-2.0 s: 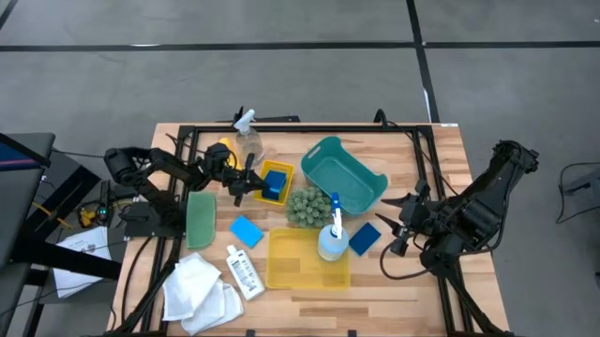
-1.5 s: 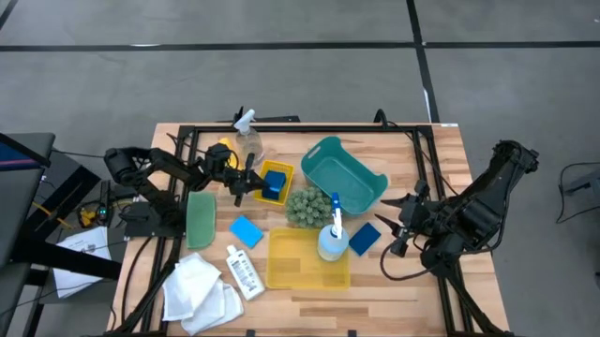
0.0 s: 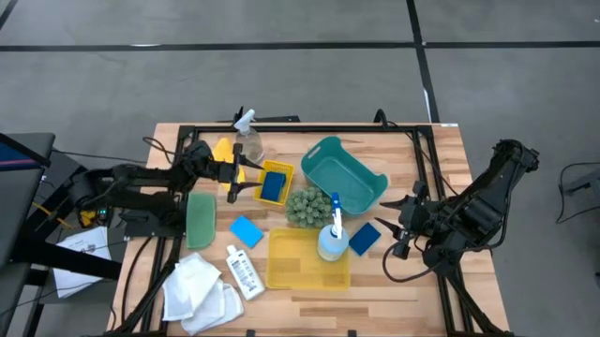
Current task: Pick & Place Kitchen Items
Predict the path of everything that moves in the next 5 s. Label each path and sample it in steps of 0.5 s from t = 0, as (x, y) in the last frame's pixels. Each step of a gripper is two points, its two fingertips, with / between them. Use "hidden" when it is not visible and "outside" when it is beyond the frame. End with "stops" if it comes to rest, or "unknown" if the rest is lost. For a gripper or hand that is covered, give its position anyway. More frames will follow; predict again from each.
robot's left gripper: (264, 170)/(262, 184) (262, 181)/(258, 195) (263, 207)/(259, 218) (256, 226)/(253, 237) (252, 239)/(251, 250) (250, 242)/(251, 252) (250, 243)/(250, 251) (250, 242)/(250, 250) (252, 240)/(252, 247) (253, 244)/(253, 245) (253, 239)/(253, 239)
robot's right gripper: (375, 217)/(379, 205) (378, 224)/(381, 211) (380, 228)/(383, 215) stops

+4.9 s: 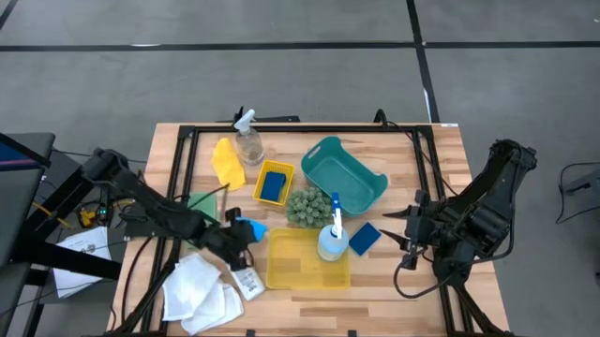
two-tone blue sponge: (249, 228) (248, 229) (246, 231) (243, 243) (236, 273) (233, 279) (229, 284) (226, 289) stops
robot's left gripper: (256, 240)/(256, 240) (246, 231)/(246, 231) (243, 229)/(243, 229) (237, 257)/(237, 257) (224, 280)/(224, 280) (226, 301)/(226, 301) (227, 292)/(227, 292) (237, 279)/(235, 281) (238, 278)/(233, 282) (236, 286)/(233, 289) (235, 298)/(234, 299)

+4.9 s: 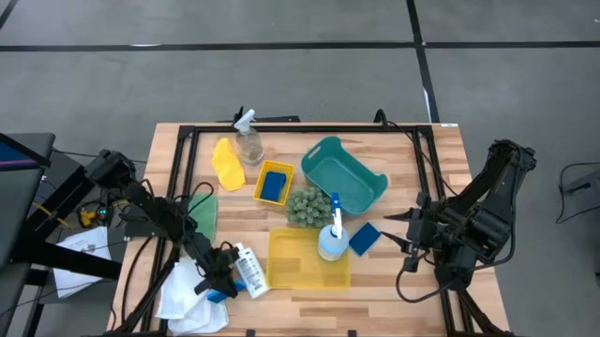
robot's left gripper: (235, 297)/(234, 299) (233, 296)/(233, 296) (236, 289)/(236, 289) (236, 273)/(236, 273) (227, 269)/(226, 274) (228, 269)/(227, 274) (235, 270)/(234, 275) stops

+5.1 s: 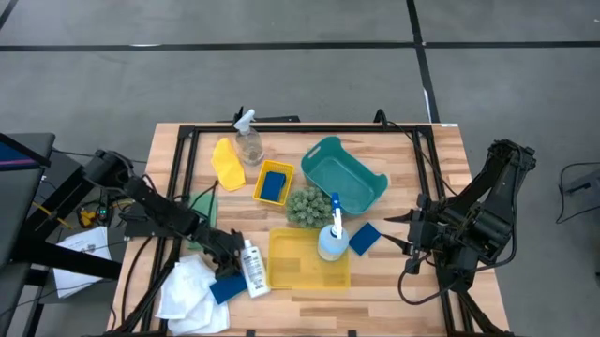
two-tone blue sponge: (228, 286) (228, 289) (228, 291) (246, 256) (262, 219) (267, 185) (269, 183) stops
robot's left gripper: (238, 271)/(238, 277) (239, 274)/(239, 277) (239, 277)/(239, 277) (249, 251)/(249, 251) (259, 200)/(259, 200) (260, 168)/(260, 168) (272, 163)/(272, 163) (268, 164)/(268, 164) (269, 165)/(269, 165) (268, 167)/(270, 168) (268, 166)/(271, 170)

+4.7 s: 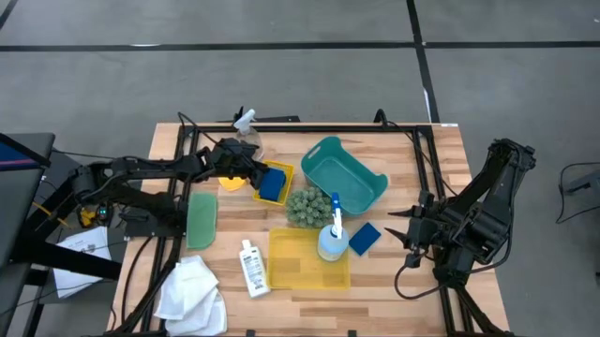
robot's left gripper: (268, 167)/(271, 170) (268, 166)/(271, 170) (269, 169)/(269, 170) (271, 167)/(271, 167) (270, 171)/(270, 171) (269, 169)/(271, 171) (265, 165)/(270, 171) (260, 183)/(263, 188) stops

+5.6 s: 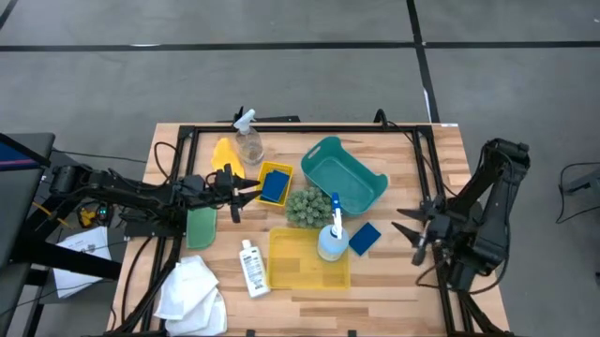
robot's left gripper: (261, 183)/(263, 192) (261, 183)/(263, 191) (261, 182)/(263, 191) (260, 182)/(262, 190) (260, 182)/(262, 190) (260, 182)/(262, 190) (261, 186)/(263, 194) (261, 185)/(263, 194) (261, 185)/(263, 193) (253, 168)/(258, 176) (234, 164)/(244, 172)
robot's right gripper: (392, 222)/(397, 210) (397, 213)/(399, 203) (395, 218)/(397, 208) (400, 220)/(400, 211) (400, 237)/(401, 230) (363, 243)/(363, 239) (368, 213)/(367, 210) (375, 197)/(375, 195) (383, 201)/(383, 199) stops

